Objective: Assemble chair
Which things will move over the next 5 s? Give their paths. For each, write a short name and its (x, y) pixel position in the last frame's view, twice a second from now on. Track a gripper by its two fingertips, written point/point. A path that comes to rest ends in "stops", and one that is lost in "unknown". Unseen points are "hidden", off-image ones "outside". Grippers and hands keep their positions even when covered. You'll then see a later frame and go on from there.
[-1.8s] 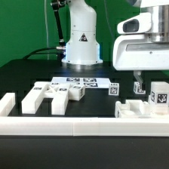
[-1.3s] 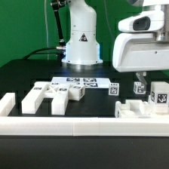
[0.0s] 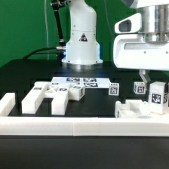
gripper: (153, 90)/(166, 91) (154, 90)/(163, 92) (157, 90)/(163, 93) (153, 88)/outside (148, 90)/outside (146, 91)/outside (146, 92)/outside (154, 92)/(167, 91) (153, 92)/(167, 92) (152, 91)/(165, 93) (155, 91)/(164, 94)

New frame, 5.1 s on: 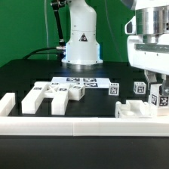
gripper: (155, 91)/(164, 94) (156, 91)/(164, 94) (151, 89)/outside (147, 90)/outside (144, 92)/outside (145, 92)/outside (153, 92)/(166, 92) (153, 91)/(167, 92) (154, 91)/(166, 93) (156, 91)/(164, 93) (155, 90)/(165, 94)

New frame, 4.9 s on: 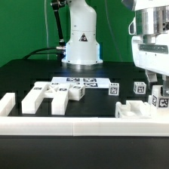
gripper: (157, 91)/(163, 94) (151, 90)/outside (148, 91)/outside (147, 92)/outside (155, 92)/outside (154, 92)/outside (154, 91)/(167, 93) (157, 91)/(166, 93) (152, 90)/outside (146, 91)/outside (146, 92)/outside

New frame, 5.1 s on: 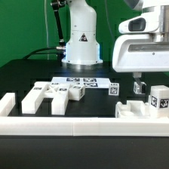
white chair leg: (160, 102) (160, 102) (157, 102) (153, 102) (150, 102) stops
white chair seat: (142, 112) (142, 112) (139, 112) (136, 112) (133, 112) stops
gripper: (146, 93)/outside (147, 93)/outside (154, 93)/(167, 92) (150, 92)/(164, 93) (145, 92)/(160, 93) (134, 79)/(165, 81) (132, 79)/(164, 80) (109, 70)/(138, 71) (96, 71)/(125, 72) (67, 74)/(93, 75) (66, 74)/(92, 75)

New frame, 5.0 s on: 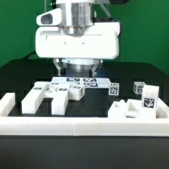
white chair leg: (77, 92) (77, 92) (77, 92) (77, 92) (77, 93) (80, 93) (82, 93) stops
gripper: (66, 74)/(92, 75) (62, 83)/(86, 85) (65, 86)/(88, 88) (74, 88)/(97, 90) (75, 89)/(98, 92) (82, 89)/(105, 92) (85, 90)/(108, 92) (68, 75)/(93, 75) (68, 77)/(92, 77) (71, 80)/(96, 79) (70, 79)/(94, 79)

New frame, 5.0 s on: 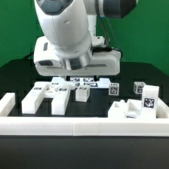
white chair leg: (82, 93) (82, 93) (82, 93) (82, 93) (82, 93) (82, 93) (82, 93) (83, 93) (85, 88) (87, 81) (87, 81)
white chair backrest: (48, 97) (48, 97) (48, 97) (48, 97) (47, 97) (45, 97) (42, 97) (40, 97) stops
gripper: (70, 79)/(94, 79) (69, 83)/(93, 83) (70, 86)/(94, 87) (76, 89)/(99, 90) (74, 89)/(97, 90) (75, 91)/(98, 92) (72, 94)/(95, 95) (77, 95)/(88, 96) (77, 93)/(88, 93) (82, 80)/(93, 81) (83, 76)/(95, 76)

